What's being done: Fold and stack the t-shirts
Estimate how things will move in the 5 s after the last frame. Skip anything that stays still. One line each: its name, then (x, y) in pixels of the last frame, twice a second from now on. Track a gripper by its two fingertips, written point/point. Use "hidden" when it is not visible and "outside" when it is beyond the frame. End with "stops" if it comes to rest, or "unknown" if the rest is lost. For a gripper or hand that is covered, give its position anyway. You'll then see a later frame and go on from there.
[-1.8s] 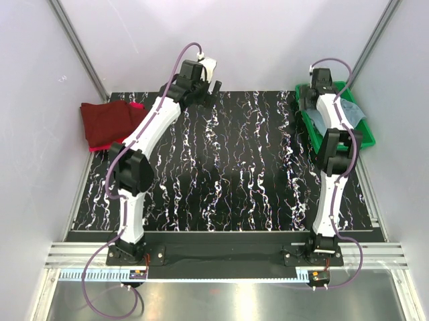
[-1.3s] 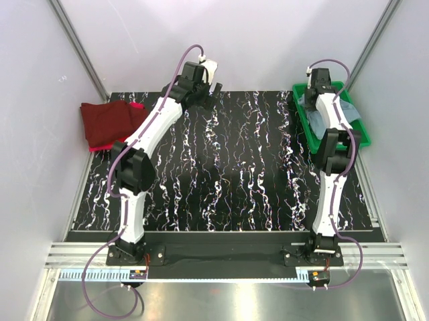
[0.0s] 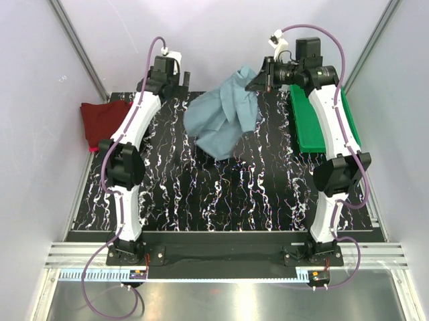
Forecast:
blue-grey t-shirt: (223, 114) (222, 141) (223, 140) (223, 140) (223, 140) (223, 140) (223, 140) (223, 140) (223, 140) (221, 135) (229, 131)
robot's left gripper: (162, 91)/(183, 94) (164, 96)/(186, 99) (171, 101)/(192, 106) (174, 101)/(195, 106) (172, 100)/(193, 106) (153, 113)/(171, 116) (159, 116)/(178, 118) (166, 126)/(182, 127) (167, 129)/(184, 130) (157, 125)/(174, 124) (154, 118)/(172, 116)
robot's right gripper: (247, 89)/(248, 89) (270, 114)/(285, 117) (279, 107)/(292, 111) (280, 108)/(294, 111) (281, 110)/(295, 112) (238, 121)/(250, 113) (235, 138)/(246, 130) (226, 142)/(234, 134) (237, 137)/(237, 137) (235, 92)/(235, 92) (272, 67)/(272, 67)

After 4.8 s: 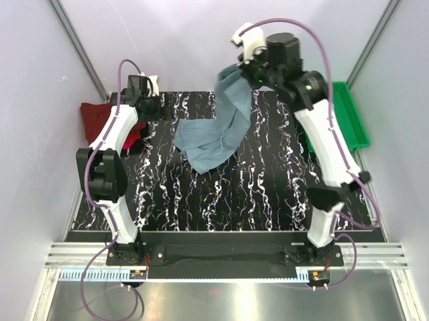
blue-grey t-shirt: (217, 129) (233, 136) (237, 125) (244, 121) (230, 159) (229, 162) (229, 162) (229, 162) (229, 162) (229, 162) (228, 155)
robot's left gripper: (155, 120)/(173, 118) (143, 111)/(163, 108) (128, 111)/(149, 107) (129, 112)/(150, 108) (129, 112)/(150, 109) (129, 119)/(150, 116) (130, 120)/(151, 117) (130, 124)/(151, 121) (130, 124)/(151, 121) (132, 125)/(153, 122) (149, 130)/(170, 130)
robot's right gripper: (244, 72)/(244, 72) (260, 84)/(260, 84) (203, 92)/(203, 92) (288, 93)/(288, 93) (221, 114)/(233, 102) (234, 132)/(242, 124) (235, 142)/(241, 135) (227, 139)/(234, 131) (227, 141)/(231, 136) (229, 136)/(229, 136) (237, 92)/(237, 92)

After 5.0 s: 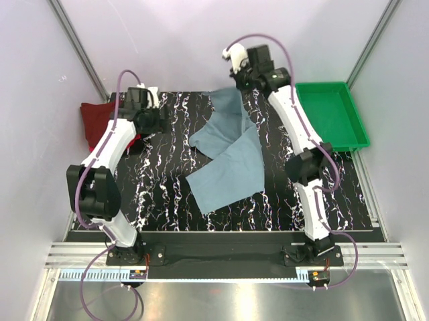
blue-grey t-shirt: (228, 154) (239, 127) (257, 117) (260, 119) (262, 120) (263, 120) (266, 119) stops
robot's left gripper: (151, 131)/(172, 130) (173, 145)/(191, 146) (189, 130)/(205, 130) (210, 112)/(223, 111) (225, 115)/(232, 115) (221, 117)/(231, 116) (234, 119)/(234, 119) (201, 94)/(201, 94) (229, 112)/(235, 112) (227, 124)/(233, 124) (236, 129)/(238, 129)
robot's right gripper: (237, 88)/(237, 88) (263, 44)/(263, 44) (268, 45)/(268, 45) (269, 46)/(269, 46) (275, 39)/(275, 39) (280, 35)/(280, 35) (287, 27)/(287, 27) (297, 25)/(297, 25) (294, 27)/(294, 27) (293, 29)/(293, 29) (290, 33)/(290, 33)

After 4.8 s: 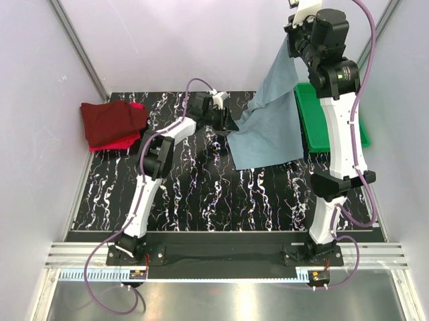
blue-grey t-shirt: (269, 118) (269, 118) (269, 118) (269, 118) (269, 118) (268, 119) (234, 108) (229, 101) (220, 123) (211, 147) (205, 166)
robot's left gripper: (234, 129)/(238, 129) (230, 126)/(239, 126) (234, 117)/(239, 117) (235, 124)/(239, 123) (233, 129)/(237, 129) (231, 126)/(231, 126) (181, 68)/(181, 68) (138, 50)/(138, 50) (97, 22)/(97, 22) (163, 75)/(163, 75) (187, 87)/(198, 92)
robot's right gripper: (290, 33)/(290, 33) (290, 34)/(290, 34) (296, 37)/(296, 37) (295, 38)/(295, 38) (295, 38)/(295, 38) (296, 38)/(296, 38) (296, 50)/(296, 50) (315, 47)/(315, 47) (311, 86)/(311, 86) (283, 135)/(283, 135) (281, 140)/(294, 147)

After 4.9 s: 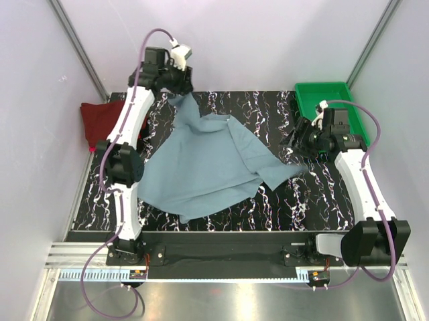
blue-grey t-shirt: (204, 166) (206, 168) (207, 169) (208, 168) (214, 163) (219, 160) (222, 159) stops
robot's left gripper: (185, 85)/(193, 89) (183, 103)/(197, 109) (170, 153)/(182, 153) (174, 167)/(185, 165) (180, 160)/(190, 157) (192, 137)/(202, 134) (208, 134)/(218, 133) (174, 110)/(187, 109) (153, 121)/(165, 120) (156, 131)/(164, 130) (171, 130)/(171, 130)
robot's right gripper: (281, 144)/(293, 151) (275, 108)/(287, 109) (236, 114)/(246, 111) (231, 135)/(239, 134) (233, 140)/(243, 142) (255, 162)/(268, 165) (249, 168)/(262, 168) (238, 130)/(249, 130) (240, 142)/(251, 142) (244, 146)/(256, 146) (245, 148)/(258, 148)

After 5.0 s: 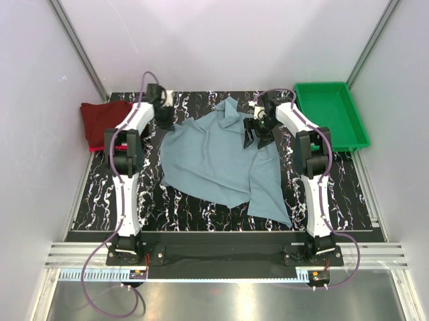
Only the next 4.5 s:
robot's left gripper: (175, 130)/(175, 130) (201, 142)/(211, 143) (188, 120)/(196, 122) (192, 128)/(199, 129) (199, 129)/(205, 129) (200, 129)/(205, 130) (203, 129)/(204, 130) (198, 124)/(205, 126) (201, 129)/(202, 129) (184, 123)/(184, 123)

